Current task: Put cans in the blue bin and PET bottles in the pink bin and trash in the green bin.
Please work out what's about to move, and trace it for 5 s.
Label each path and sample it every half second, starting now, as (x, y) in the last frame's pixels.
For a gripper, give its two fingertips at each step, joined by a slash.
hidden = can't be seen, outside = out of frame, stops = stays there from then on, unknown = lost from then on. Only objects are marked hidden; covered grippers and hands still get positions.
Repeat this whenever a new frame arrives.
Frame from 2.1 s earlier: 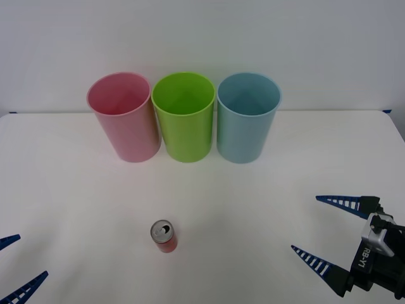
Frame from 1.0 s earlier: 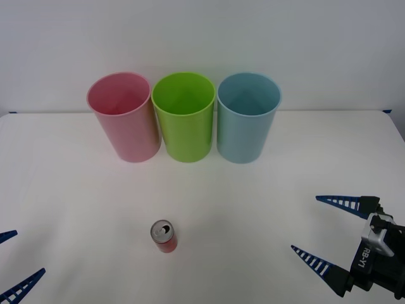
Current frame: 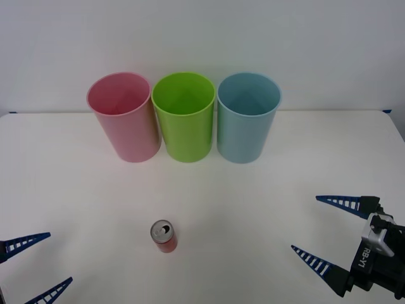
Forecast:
red soda can: (164, 236) (164, 236) (164, 236) (164, 236) (164, 236) (164, 236) (164, 235) (166, 231) (168, 228) (176, 216) (191, 185)
robot's left gripper: (68, 279)/(47, 237) (81, 282)/(65, 239) (113, 277)/(101, 234) (137, 268)/(124, 227) (158, 260)/(143, 222) (176, 253)/(160, 216) (186, 245)/(171, 212) (180, 229)/(177, 223) (179, 227)/(178, 224) (185, 223)/(184, 219) (197, 203)/(195, 199)

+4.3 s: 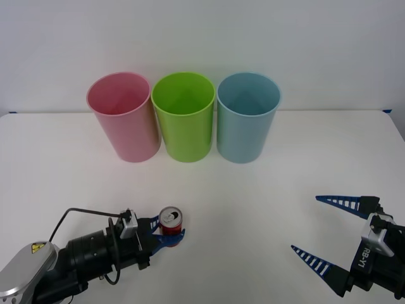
red soda can: (171, 227) (186, 195) (201, 164) (212, 130) (216, 94) (222, 61) (234, 46) (241, 40) (244, 48) (245, 60) (245, 64)
robot's left gripper: (184, 225)/(182, 222) (187, 213)/(186, 210) (210, 173)/(208, 170) (225, 128)/(222, 125) (225, 90)/(222, 87) (240, 57)/(236, 54) (248, 39)/(245, 37) (256, 35)/(253, 33) (256, 46)/(253, 44) (256, 59)/(253, 57) (257, 63)/(254, 61)

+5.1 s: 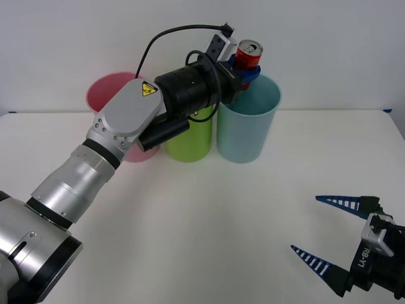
robot's left gripper: (257, 63)/(254, 61) (259, 66)/(254, 61) (267, 73)/(247, 54) (274, 77)/(244, 50) (280, 68)/(249, 43) (287, 46)/(252, 23) (284, 13)/outside outside (203, 24)/outside (160, 77)/(140, 38) (144, 151)/(126, 107)

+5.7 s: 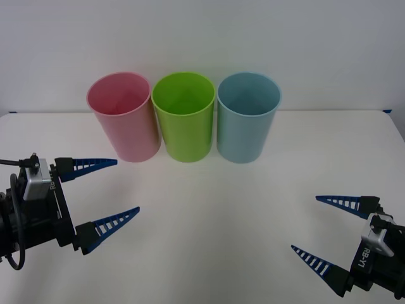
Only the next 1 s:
robot's left gripper: (136, 209)/(116, 165) (145, 226)/(122, 185) (146, 231)/(123, 190)

